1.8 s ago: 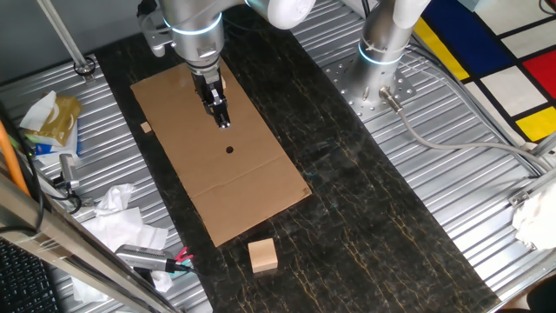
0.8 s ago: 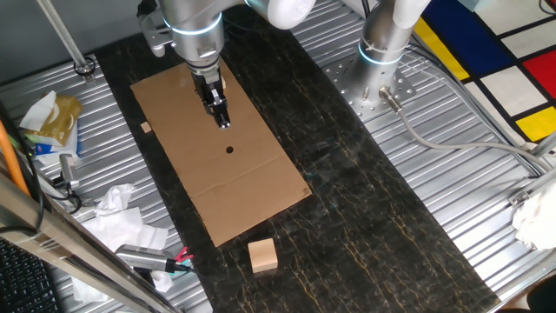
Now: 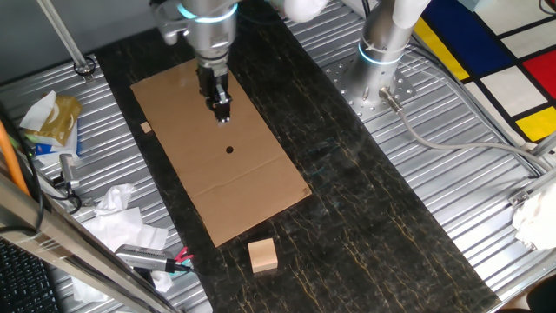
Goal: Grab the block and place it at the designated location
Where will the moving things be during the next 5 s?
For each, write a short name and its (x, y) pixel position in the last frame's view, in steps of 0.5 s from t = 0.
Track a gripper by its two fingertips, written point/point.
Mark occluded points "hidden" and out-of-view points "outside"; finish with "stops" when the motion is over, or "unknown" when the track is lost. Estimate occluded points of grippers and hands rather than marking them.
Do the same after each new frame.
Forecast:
gripper: (220, 122)/(210, 104) (215, 118)/(212, 114) (214, 115)/(214, 115) (213, 116)/(213, 116) (212, 116)/(212, 116) (210, 117)/(210, 117) stops

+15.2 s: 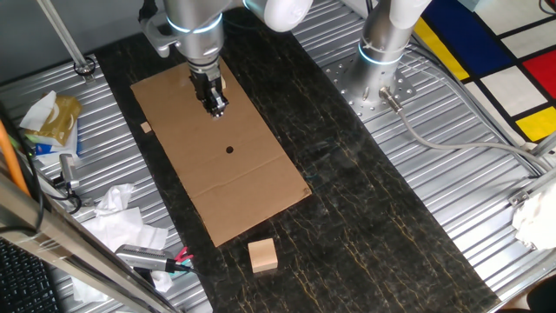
gripper: (214, 115)/(210, 111) (214, 113)/(210, 108) (216, 114)/(210, 106) (218, 114)/(211, 105) (218, 114)/(211, 104) (218, 114)/(210, 105) (213, 115)/(205, 106) (208, 116)/(200, 107) (204, 118)/(197, 109) (201, 121)/(194, 111) (200, 123)/(192, 113)

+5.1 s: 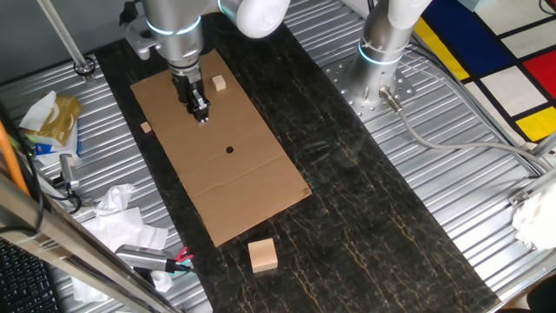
gripper: (200, 123)/(192, 113) (199, 123)/(192, 113) (197, 117)/(193, 112) (197, 115)/(194, 111) (199, 115)/(193, 106) (199, 112)/(193, 103) (200, 107)/(193, 98) (202, 105)/(196, 97) (204, 103)/(199, 95) stops

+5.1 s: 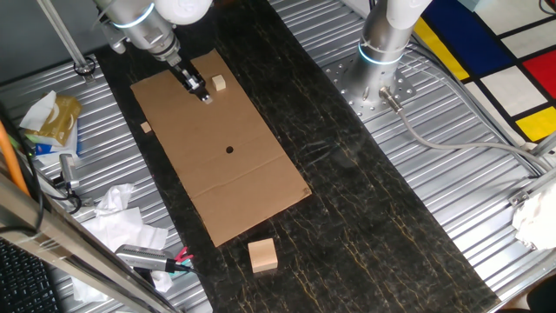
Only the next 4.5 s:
gripper: (208, 100)/(202, 92) (210, 99)/(204, 90) (211, 96)/(205, 88) (211, 96)/(205, 88) (212, 92)/(206, 84) (213, 92)/(206, 84) (215, 92)/(209, 85) stops

